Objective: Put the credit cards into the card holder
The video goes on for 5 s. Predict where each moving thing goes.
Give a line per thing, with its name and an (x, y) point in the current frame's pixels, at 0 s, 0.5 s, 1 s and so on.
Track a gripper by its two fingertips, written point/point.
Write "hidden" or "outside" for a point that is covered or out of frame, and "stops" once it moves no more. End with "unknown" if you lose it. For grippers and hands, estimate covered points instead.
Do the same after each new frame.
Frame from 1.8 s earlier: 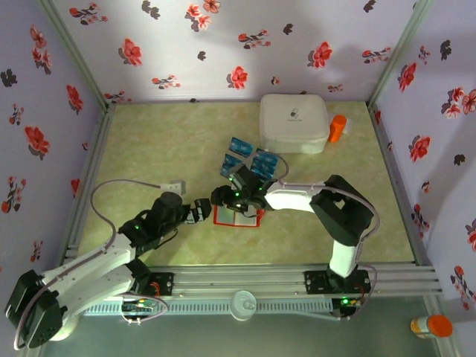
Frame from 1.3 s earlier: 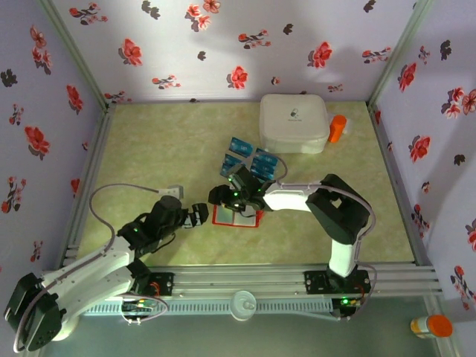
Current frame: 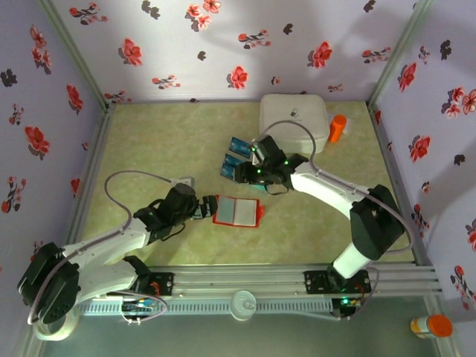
teal credit card: (257, 183) (257, 183) (257, 183) (257, 183) (258, 183) (255, 183) (252, 183) (245, 187) (238, 192) (232, 197) (228, 200)
robot's left gripper: (188, 204)/(213, 201) (190, 203)/(215, 201) (190, 204)/(215, 201) (190, 204)/(215, 201) (191, 203)/(215, 201) (190, 203)/(215, 201) (191, 203)/(215, 201) (191, 203)/(215, 201) (190, 204)/(215, 202) (191, 204)/(215, 204) (195, 205)/(220, 207)
robot's right gripper: (238, 177)/(250, 177) (254, 178)/(260, 176) (255, 179)/(261, 176) (256, 182)/(260, 180) (255, 182)/(260, 180) (256, 182)/(258, 181) (253, 181)/(253, 180) (246, 177)/(247, 177) (235, 193)/(236, 193) (234, 197)/(234, 197) (232, 197)/(232, 197)

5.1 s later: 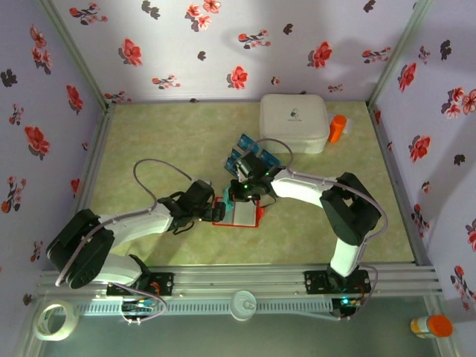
teal credit card: (228, 200) (228, 200) (239, 194) (244, 200) (242, 200) (240, 201) (240, 203) (239, 205) (239, 208) stops
robot's right gripper: (231, 197)/(232, 197) (232, 197)/(232, 197) (243, 194)/(244, 194) (248, 202)/(248, 202) (246, 200)/(246, 200) (244, 202)/(244, 202) (244, 204)/(244, 204) (244, 206)/(244, 206) (243, 210)/(244, 210) stops

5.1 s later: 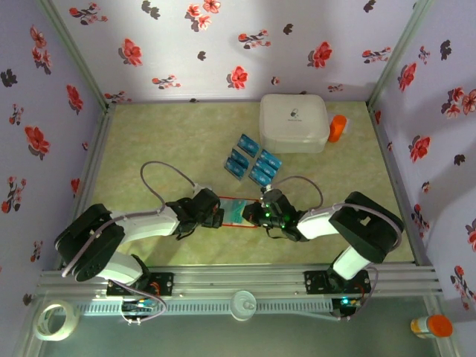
teal credit card: (238, 211) (238, 212) (235, 213) (234, 213) (231, 213) (224, 212) stops
robot's left gripper: (192, 210)/(217, 214) (192, 210)/(217, 214) (192, 210)/(217, 214) (191, 210)/(217, 214) (191, 211)/(216, 215) (188, 211)/(213, 215) (178, 212)/(203, 212) (179, 214)/(204, 214) (179, 214)/(204, 214) (179, 213)/(204, 214) (177, 209)/(202, 208)
robot's right gripper: (243, 213)/(243, 213) (243, 214)/(243, 214) (240, 214)/(240, 214) (242, 214)/(246, 215) (240, 210)/(240, 210) (232, 209)/(232, 209) (228, 210)/(228, 210) (229, 208)/(230, 208) (229, 211)/(229, 211) (227, 211)/(227, 211) (233, 197)/(233, 197)

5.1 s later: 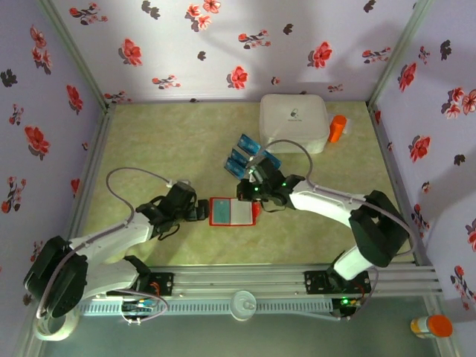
robot's left gripper: (178, 208)/(204, 206) (198, 205)/(223, 204) (204, 210)/(229, 210) (206, 210)/(231, 210) (209, 210)/(234, 211) (211, 212)/(231, 214) (211, 212)/(231, 214) (211, 212)/(231, 214) (210, 210)/(233, 212) (187, 205)/(213, 205) (176, 204)/(202, 201)
robot's right gripper: (239, 192)/(239, 192) (247, 195)/(248, 195) (247, 200)/(247, 200) (242, 202)/(242, 202) (240, 203)/(240, 203) (239, 202)/(240, 202) (236, 198)/(244, 199) (234, 200)/(243, 202) (231, 200)/(240, 202) (218, 198)/(229, 200) (210, 206)/(221, 208)

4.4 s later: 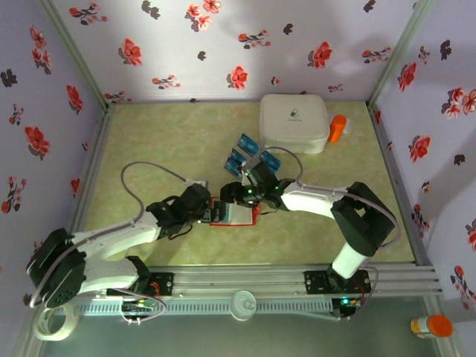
robot's left gripper: (195, 205)/(221, 207) (177, 204)/(203, 201) (176, 205)/(202, 202) (177, 207)/(203, 205) (183, 209)/(209, 207) (191, 213)/(216, 213) stops
robot's right gripper: (221, 197)/(232, 200) (210, 206)/(221, 207) (211, 206)/(221, 208) (217, 202)/(221, 203) (218, 206)/(221, 206) (218, 205)/(220, 206) (218, 205)/(220, 206) (228, 176)/(233, 178) (253, 168)/(261, 166) (259, 173)/(267, 171) (260, 175)/(264, 173)

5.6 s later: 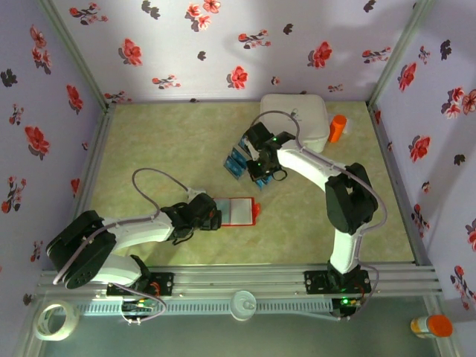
blue credit card: (258, 177) (254, 171) (251, 190) (245, 196) (241, 199) (239, 202) (237, 204) (236, 206) (236, 208) (236, 210) (235, 212)
robot's right gripper: (257, 175)/(257, 175) (254, 166)/(254, 166) (256, 189)/(256, 189) (253, 198)/(253, 198) (245, 199)/(245, 199) (243, 200)/(243, 200) (241, 202)/(241, 203) (242, 206)/(242, 206) (242, 209)/(242, 209) stops

